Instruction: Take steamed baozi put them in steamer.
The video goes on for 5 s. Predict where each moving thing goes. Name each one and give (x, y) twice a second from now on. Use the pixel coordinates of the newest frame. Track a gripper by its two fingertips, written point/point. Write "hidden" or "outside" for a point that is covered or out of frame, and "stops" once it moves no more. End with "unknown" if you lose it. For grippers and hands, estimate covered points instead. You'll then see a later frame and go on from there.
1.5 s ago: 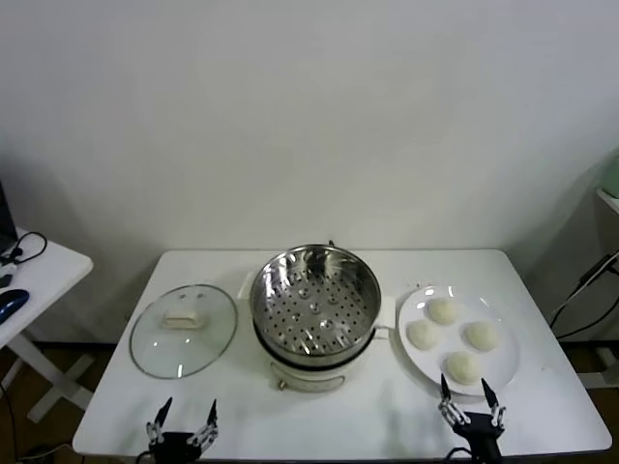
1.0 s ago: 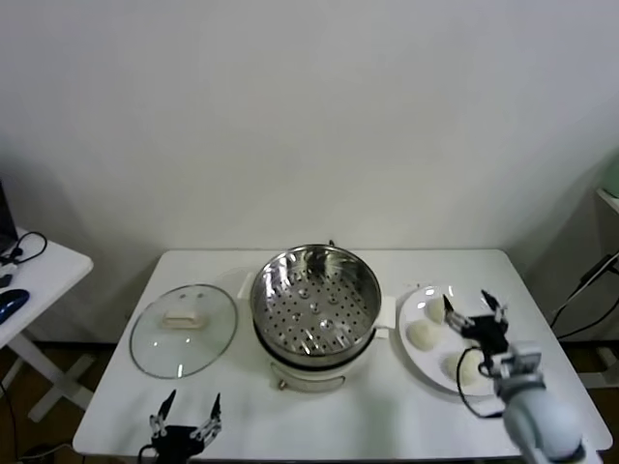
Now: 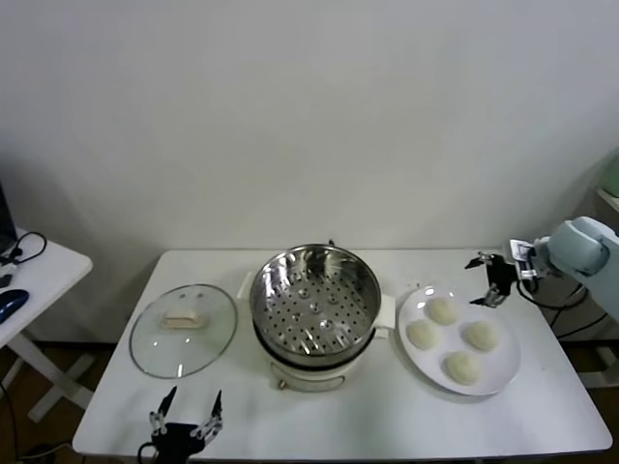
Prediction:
white baozi: (443, 310) (443, 310) (443, 310) (441, 308) (439, 306) (422, 281) (385, 221) (331, 246) (327, 270) (320, 281) (320, 279)
robot's right gripper: (463, 280)/(469, 314) (453, 294)/(462, 325) (439, 293)/(450, 323) (438, 296)/(448, 325) (437, 300)/(445, 321) (429, 265)/(440, 284) (355, 217)/(377, 233) (316, 248)/(342, 254) (313, 274)/(336, 279) (307, 280)/(329, 285) (304, 278)/(335, 285)

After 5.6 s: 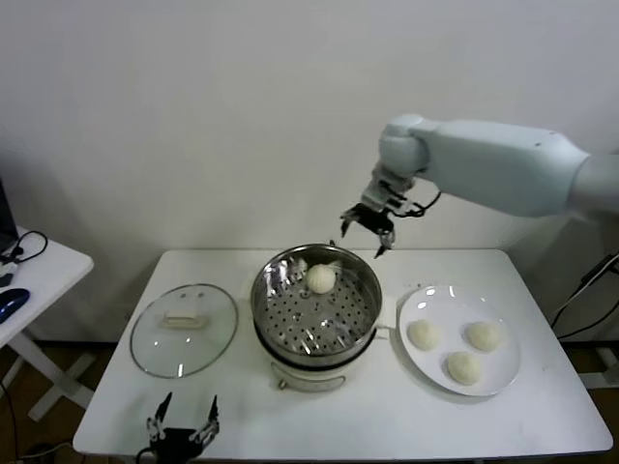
white baozi: (423, 334) (423, 334) (423, 334) (423, 334) (422, 333) (422, 327) (418, 300) (380, 252) (315, 261) (291, 288) (286, 300)
robot's right gripper: (353, 238)/(384, 262) (425, 280)/(446, 314) (426, 304)/(437, 340) (430, 316)/(438, 350) (421, 317)/(428, 351) (418, 322)/(423, 346) (417, 292)/(424, 317) (372, 234)/(382, 264) (305, 259)/(316, 289) (288, 282)/(300, 308) (282, 290)/(293, 315)

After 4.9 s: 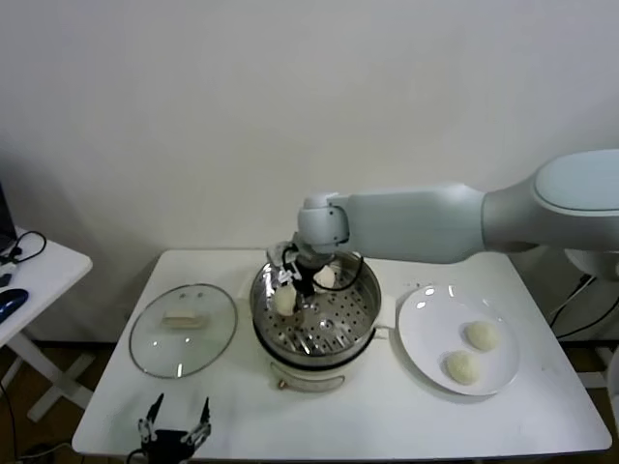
white baozi: (463, 367) (463, 367) (463, 367) (463, 367) (463, 367) (463, 367) (463, 367) (451, 338) (435, 300) (388, 300) (335, 308)
robot's right gripper: (283, 291)/(294, 316) (279, 286)/(293, 316) (305, 269)/(321, 304) (407, 282)/(426, 319) (455, 327)/(471, 366) (466, 347)/(479, 385) (460, 348)/(471, 385) (456, 354)/(464, 380) (435, 303)/(447, 329) (365, 251)/(391, 272) (323, 304)/(352, 313)

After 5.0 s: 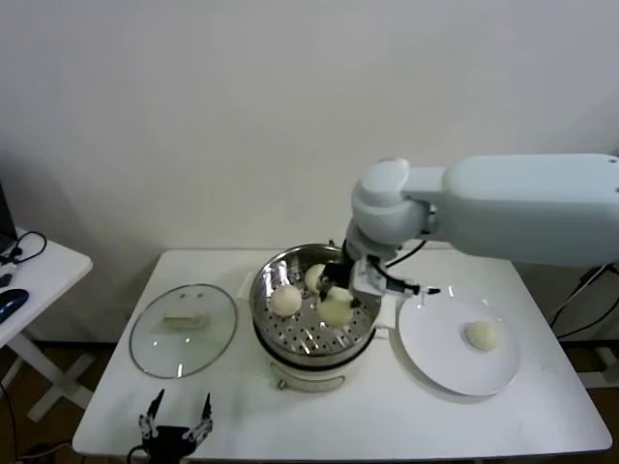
white baozi: (335, 308) (316, 334) (310, 337) stops
white baozi: (483, 335) (483, 335) (483, 335) (483, 335) (483, 335) (483, 335) (482, 335) (479, 332) (440, 299) (393, 258) (355, 279)
robot's right gripper: (323, 304)/(352, 313) (303, 331)/(330, 336) (293, 335)/(327, 342) (324, 291)/(362, 311) (433, 275)/(459, 306) (472, 303)/(491, 336) (475, 317)/(490, 350) (475, 322)/(485, 348) (460, 297)/(471, 321) (394, 239)/(407, 266) (351, 270)/(366, 298)

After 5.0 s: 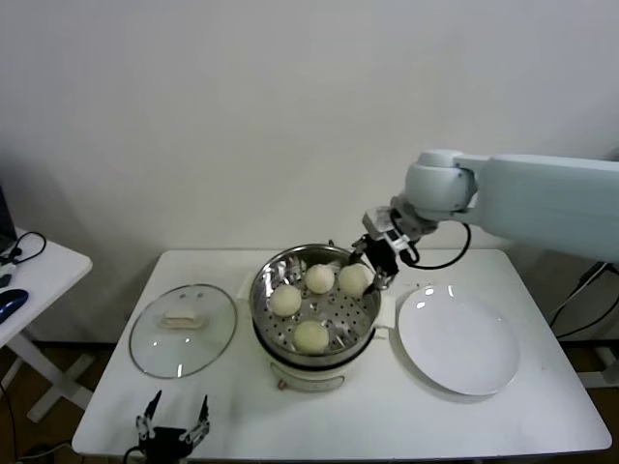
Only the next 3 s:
white baozi: (355, 279) (350, 295) (347, 300) (345, 302) stops
robot's left gripper: (159, 394)/(203, 397) (158, 395)/(202, 398) (156, 394)/(200, 396) (155, 393)/(199, 396) (155, 386)/(200, 389) (157, 379)/(202, 381) (161, 377)/(207, 378)
robot's right gripper: (351, 270)/(366, 298) (347, 285)/(359, 313) (343, 296)/(354, 324) (343, 271)/(355, 308) (346, 202)/(337, 241) (372, 168)/(338, 199) (452, 280)/(411, 288)

